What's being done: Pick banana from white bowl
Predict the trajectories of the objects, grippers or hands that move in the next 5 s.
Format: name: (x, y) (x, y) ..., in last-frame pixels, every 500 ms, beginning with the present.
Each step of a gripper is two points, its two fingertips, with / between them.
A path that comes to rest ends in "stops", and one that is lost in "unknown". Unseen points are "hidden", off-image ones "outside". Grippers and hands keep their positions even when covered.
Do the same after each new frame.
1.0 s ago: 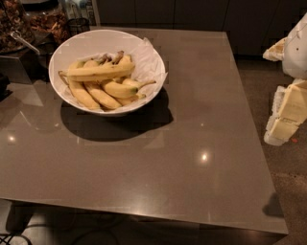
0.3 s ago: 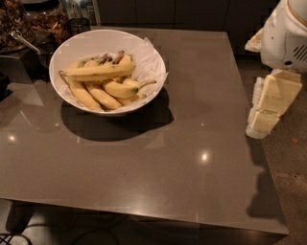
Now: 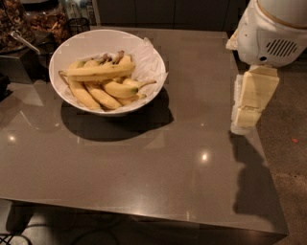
robot gripper: (239, 132)/(227, 46) (227, 128)/(212, 43) (202, 117)/(190, 37) (172, 104)/(163, 30) (140, 93)/(133, 24) (125, 86)/(119, 22) (110, 78)/(104, 20) (101, 75)/(95, 24) (104, 79)/(98, 40) (107, 83)/(101, 52) (109, 84)/(103, 58)

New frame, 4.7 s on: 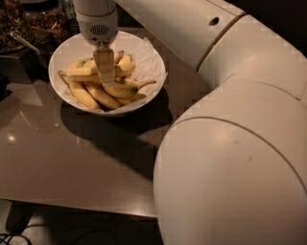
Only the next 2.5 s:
robot gripper: (108, 85)/(102, 56) (109, 83)/(104, 59) (109, 82)/(105, 63) (109, 82)/(106, 66) (105, 82)/(103, 66) (112, 82)/(111, 64)

